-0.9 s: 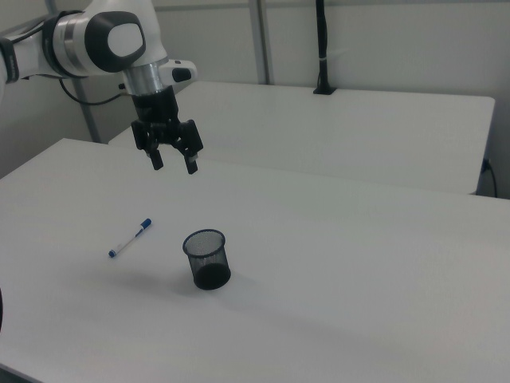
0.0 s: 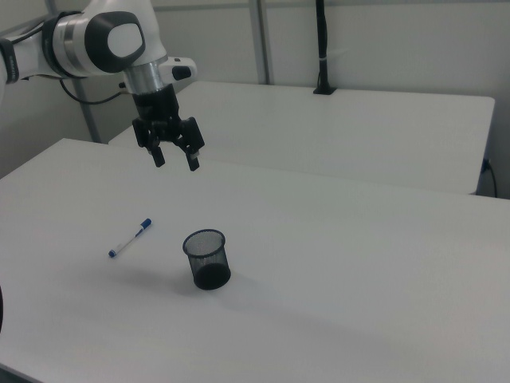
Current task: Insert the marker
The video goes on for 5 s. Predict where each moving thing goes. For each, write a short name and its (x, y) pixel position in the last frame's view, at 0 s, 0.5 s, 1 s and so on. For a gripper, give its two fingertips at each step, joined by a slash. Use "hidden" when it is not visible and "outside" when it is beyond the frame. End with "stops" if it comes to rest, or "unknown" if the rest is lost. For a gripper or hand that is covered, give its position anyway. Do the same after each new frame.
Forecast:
blue and white marker: (131, 238) (131, 238) (131, 238) (131, 238) (131, 238) (133, 237) (135, 235) (143, 226) (177, 189) (201, 172) (208, 197)
gripper: (195, 169)/(164, 165) (193, 170)/(161, 167) (177, 180)/(146, 175) (168, 193)/(138, 188) (147, 215)/(124, 211) (147, 226)/(135, 223) (147, 229)/(141, 228) (155, 221)/(151, 220) (187, 174)/(182, 172) (226, 156)/(221, 154) (237, 193)/(232, 191)

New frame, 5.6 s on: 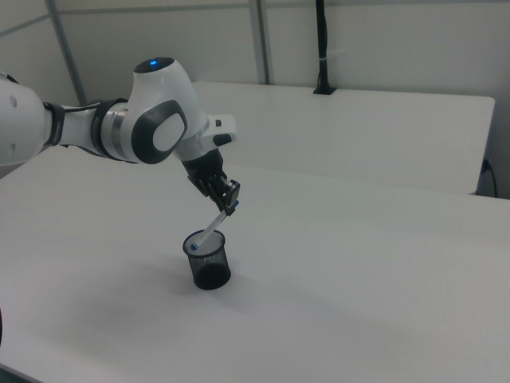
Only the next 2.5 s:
blue and white marker: (215, 225) (210, 240) (208, 249) stops
gripper: (232, 212)/(226, 210) (232, 215)/(226, 213) (228, 206)/(206, 198) (198, 176)/(169, 170) (172, 154)/(141, 150) unknown

